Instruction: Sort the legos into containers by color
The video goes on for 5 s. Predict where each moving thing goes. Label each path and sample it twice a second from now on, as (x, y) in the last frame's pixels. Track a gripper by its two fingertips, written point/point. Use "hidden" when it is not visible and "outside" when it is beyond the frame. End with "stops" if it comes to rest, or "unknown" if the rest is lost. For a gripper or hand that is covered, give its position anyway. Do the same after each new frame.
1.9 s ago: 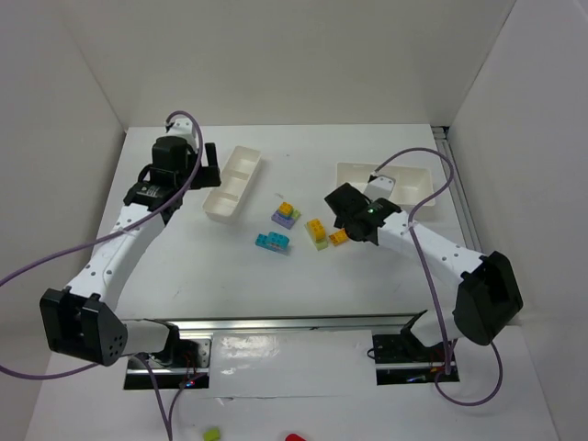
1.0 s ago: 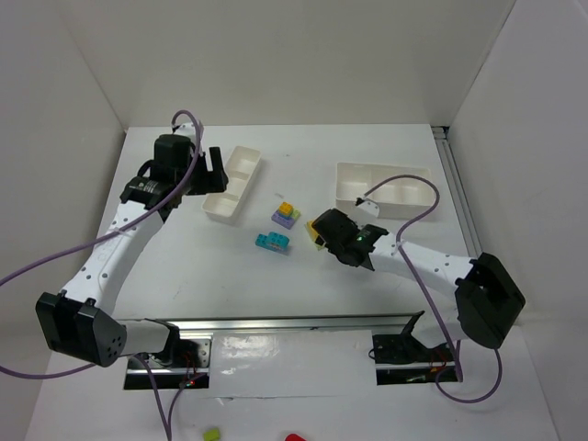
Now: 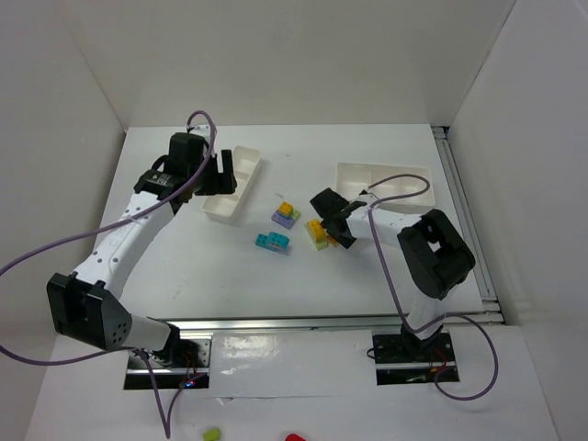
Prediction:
yellow rectangular lego brick: (334, 239) (339, 228) hidden (346, 179) (349, 177) (345, 186) stops
yellow rounded lego brick: (316, 230) (316, 230) (316, 230) (316, 230) (316, 230) (316, 230) (316, 229) (314, 226) (306, 198) (298, 194) (296, 195)
lime green lego brick: (320, 243) (320, 243) (320, 243) (320, 243) (320, 243) (320, 243) (320, 242) (317, 239) (302, 213) (293, 209) (290, 212)
lime green lego brick: (311, 228) (311, 228) (311, 228) (311, 228) (311, 228) (311, 228) (311, 227) (307, 222) (294, 193) (282, 190) (281, 194)
robot's left gripper: (207, 184)/(235, 183) (205, 181)/(235, 180) (213, 185)/(239, 184) (222, 191)/(246, 189) (243, 191)/(267, 190) (245, 191)/(269, 190) (238, 189)/(263, 189) (236, 189)/(261, 188) (276, 212)/(284, 210) (283, 206)/(285, 207) (286, 201)/(286, 202)
robot's right gripper: (333, 226)/(347, 238) (340, 215)/(349, 221) (350, 175)/(361, 179) (334, 168)/(345, 170) (341, 166)/(366, 172) (305, 184)/(333, 181) (301, 226)/(326, 217) (310, 229)/(320, 225) (302, 189)/(310, 187) (293, 192)/(297, 191) (292, 195)/(295, 194)

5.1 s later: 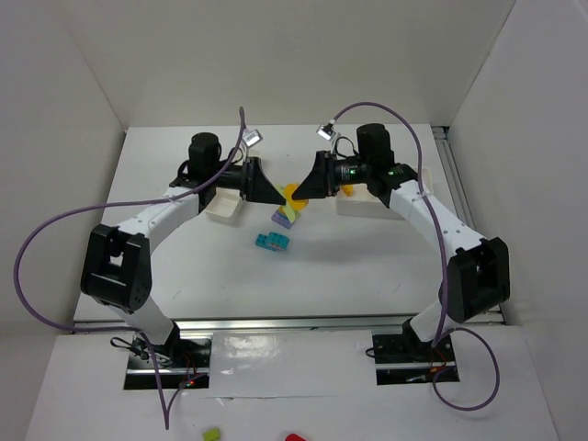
yellow rounded lego brick: (296, 196) (299, 193) (310, 185) (318, 178) (314, 180) (300, 177) (295, 177) (310, 173) (332, 170) (343, 168) (354, 170)
lime green lego brick: (289, 213) (293, 208) (304, 198) (313, 191) (309, 193) (294, 192) (287, 194) (275, 200) (230, 194) (217, 205) (224, 209)
lime green lego brick: (281, 195) (282, 190) (282, 186) hidden (271, 176) (271, 176) hidden (271, 176) stops
robot's left gripper: (286, 202)/(286, 202) (285, 199)/(286, 199) (281, 195)/(286, 193) (262, 203)/(279, 198) (263, 195)/(280, 191) (286, 198)/(289, 194) (290, 192)/(290, 191) (274, 199)/(276, 197) (224, 190)/(231, 188) (208, 203)/(227, 197) (243, 184)/(267, 181)
robot's right gripper: (292, 195)/(295, 194) (296, 191)/(301, 191) (307, 184)/(315, 186) (315, 177)/(324, 179) (311, 177)/(319, 179) (296, 175)/(300, 176) (290, 178)/(294, 178) (306, 170)/(312, 172) (328, 169)/(337, 172) (340, 163)/(349, 167) (345, 160)/(363, 167)

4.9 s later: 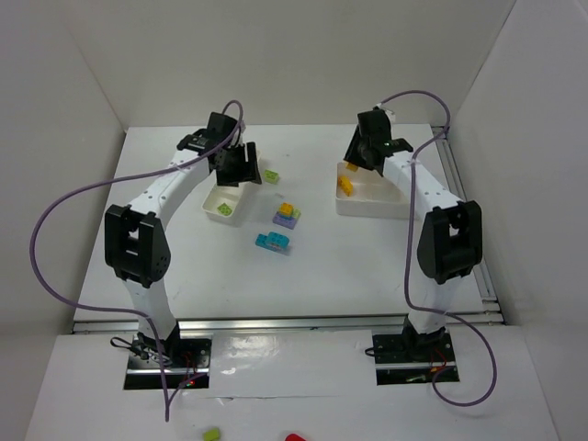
yellow rounded lego brick: (353, 164) (357, 188) (355, 188) (355, 188) (355, 189) (355, 190) (355, 190) (355, 190) (355, 190) hidden (355, 186)
lime green lego brick: (271, 176) (271, 176) hidden (272, 178) (274, 176) (275, 176) (275, 178) (257, 186) (223, 203) stops
robot's left gripper: (238, 185)/(259, 181) (254, 187)/(275, 184) (259, 190)/(276, 183) (262, 184)/(278, 176) (266, 177)/(287, 169) (269, 175)/(284, 171) (273, 182)/(282, 180) (239, 184)/(250, 182) (216, 204)/(228, 200) (205, 197)/(232, 189) (201, 186)/(229, 177)
robot's right gripper: (349, 158)/(359, 162) (337, 166)/(364, 173) (320, 163)/(349, 166) (320, 157)/(349, 161) (320, 166)/(350, 169) (320, 170)/(350, 173) (319, 173)/(348, 176) (317, 174)/(346, 177) (307, 180)/(336, 181) (285, 202)/(313, 200) (281, 207)/(306, 212)

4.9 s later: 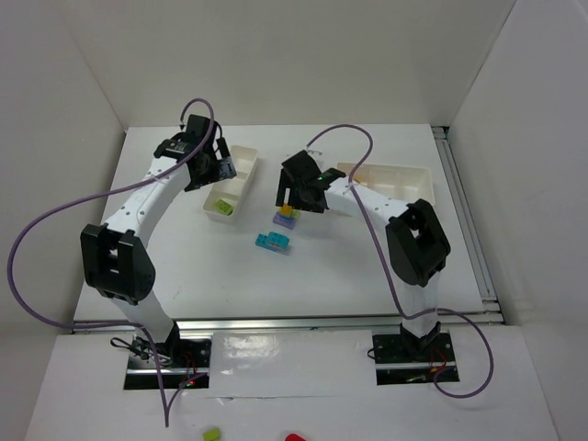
small yellow square lego brick: (286, 209) (286, 210) (283, 210) (284, 214) (296, 200) (300, 198) (300, 201) (301, 200) (307, 201) stops
small teal square lego brick: (285, 214) (285, 216) (283, 216) (284, 219) (291, 204) (294, 202) (293, 205) (295, 204) (301, 205) (305, 204) (300, 206)
small purple lego brick: (279, 219) (279, 220) (278, 221) (278, 225) (286, 212) (289, 211) (288, 214) (290, 213) (295, 214) (299, 213) (297, 218)
small purple lego brick: (289, 222) (289, 222) (289, 221) (289, 225) (297, 211) (300, 210) (300, 213) (302, 212) (307, 213) (309, 214) (302, 216)
small lime green square lego brick: (295, 214) (294, 214) (289, 212) (289, 215) hidden hidden hidden hidden hidden (301, 201) (291, 206)
small lime green square lego brick: hidden hidden (277, 212) (277, 215) (283, 200) (285, 200) (282, 210) (296, 228) (319, 232) (324, 229) (324, 229)
robot's left gripper: (200, 186)/(229, 176) (202, 187)/(231, 178) (203, 187)/(232, 179) (208, 189)/(236, 182) (248, 190)/(269, 186) (269, 213)/(284, 205) (279, 209)/(286, 203) (281, 207)/(281, 207) (269, 207)/(281, 201) (271, 197)/(279, 188) (284, 198)/(284, 194)
robot's right gripper: (282, 204)/(308, 209) (280, 206)/(299, 210) (277, 205)/(289, 207) (279, 207)/(289, 208) (300, 181)/(309, 183) (292, 194)/(301, 195) (292, 195)/(300, 196) (293, 194)/(302, 195) (298, 196)/(307, 197) (303, 193)/(307, 194) (300, 196)/(300, 197)

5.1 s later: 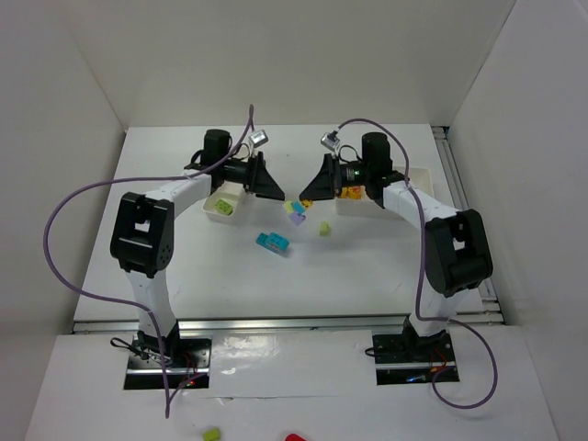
small lime green square lego brick: (289, 208) (288, 204) (287, 202) (276, 196) (221, 181) (211, 192) (217, 198) (216, 204) hidden hidden hidden
robot's left gripper: (285, 199)/(284, 196) (292, 210)/(291, 208) (290, 208)/(290, 206) (277, 197)/(279, 194) (220, 183)/(229, 179) (207, 193)/(217, 191) (206, 200)/(227, 195) (236, 197)/(258, 194) (279, 210)/(297, 214) (284, 203)/(305, 216) (293, 201)/(307, 211)

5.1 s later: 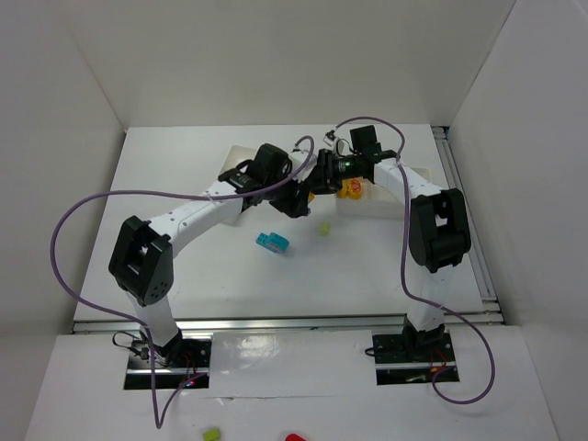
small yellow square lego brick: (309, 197) (307, 196) (306, 195) (305, 191) (304, 186) hidden hidden (305, 191) (310, 179) (332, 172) (325, 180)
small teal square lego brick: hidden hidden (300, 202) (300, 198) hidden hidden hidden hidden (306, 181) (328, 177) (320, 185)
small purple lego brick: hidden hidden (297, 213) (290, 226) (314, 229) stops
small purple lego brick: (306, 211) (304, 211) (303, 211) (302, 206) hidden hidden hidden (308, 201) (316, 186) stops
robot's left gripper: (294, 203)/(307, 212) (294, 208)/(303, 214) (284, 216)/(292, 221) (278, 213)/(295, 222) (289, 209)/(306, 221) (292, 210)/(300, 215) (288, 198)/(304, 208) (293, 201)/(301, 207) (274, 202)/(295, 213) (272, 208)/(289, 214) (291, 198)/(308, 209)
robot's right gripper: (300, 189)/(305, 193) (299, 191)/(304, 195) (298, 187)/(303, 191) (298, 184)/(303, 188) (296, 182)/(300, 186) (295, 183)/(299, 187) (293, 184)/(297, 188) (294, 185)/(298, 190) (301, 175)/(307, 179) (327, 166)/(336, 170) (318, 174)/(323, 178)

